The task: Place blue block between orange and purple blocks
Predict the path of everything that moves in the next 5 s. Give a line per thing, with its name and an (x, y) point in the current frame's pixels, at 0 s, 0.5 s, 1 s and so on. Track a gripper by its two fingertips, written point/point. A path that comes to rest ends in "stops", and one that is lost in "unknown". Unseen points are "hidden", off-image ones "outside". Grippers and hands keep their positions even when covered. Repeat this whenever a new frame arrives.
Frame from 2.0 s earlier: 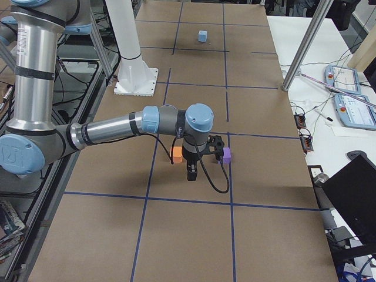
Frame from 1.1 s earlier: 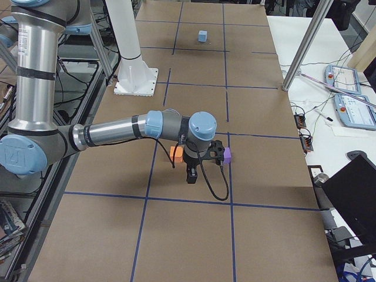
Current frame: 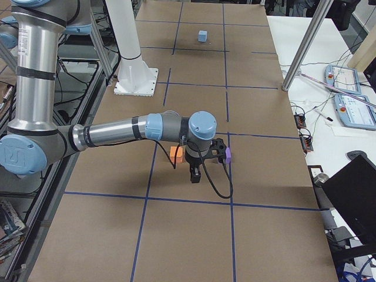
light blue block: (202, 36) (202, 36) (202, 36) (202, 36) (202, 36) (203, 45) (203, 58) (202, 70) (201, 83) hidden hidden
robot's left gripper: outside/(205, 1) (210, 7)/(207, 11) (205, 25)/(202, 30) (202, 32)/(199, 38) (203, 36)/(201, 42) (205, 40)/(204, 43) (204, 59)/(203, 63) (202, 80)/(202, 85) (202, 83)/(202, 89) (209, 75)/(208, 82) (216, 50)/(216, 56)
robot's right gripper: (191, 160)/(193, 180) (193, 160)/(196, 180) (193, 160)/(196, 179) (192, 160)/(196, 179) (192, 160)/(196, 179) (192, 159)/(196, 178) (194, 157)/(198, 175) (195, 154)/(199, 172) (200, 146)/(204, 164) (208, 122)/(211, 137) (206, 93)/(206, 105)

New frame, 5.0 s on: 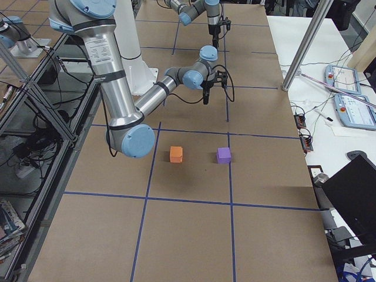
light blue block: hidden hidden (201, 83) (201, 84) (200, 85) (199, 101) (197, 123) (195, 144) (196, 153) stops
robot's left gripper: (216, 50)/(216, 56) (216, 37)/(214, 43) stops
robot's right gripper: (206, 93)/(206, 105) (205, 77)/(203, 87) (206, 76)/(203, 85) (205, 79)/(202, 88) (204, 83)/(202, 89) (204, 95)/(203, 101) (202, 123)/(202, 131) (198, 143)/(198, 151) (199, 151)/(199, 159) (200, 153)/(200, 160) (202, 148)/(201, 161)

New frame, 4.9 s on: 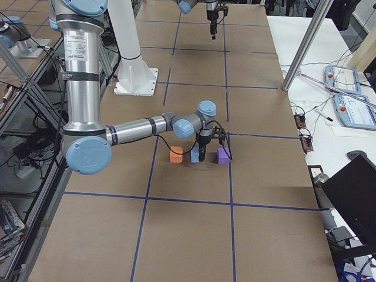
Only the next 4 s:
robot's left gripper: (215, 36)/(213, 41) (213, 35)/(212, 41) (213, 22)/(210, 28) (215, 1)/(210, 7) outside/(207, 0) outside/(204, 1) outside/(201, 1) stops
robot's right gripper: (201, 150)/(201, 161) (204, 144)/(203, 158) (208, 151)/(208, 169) (199, 165)/(199, 184) (190, 171)/(190, 190) (186, 172)/(187, 191) (186, 165)/(187, 184) (182, 162)/(185, 182) (182, 162)/(186, 181)

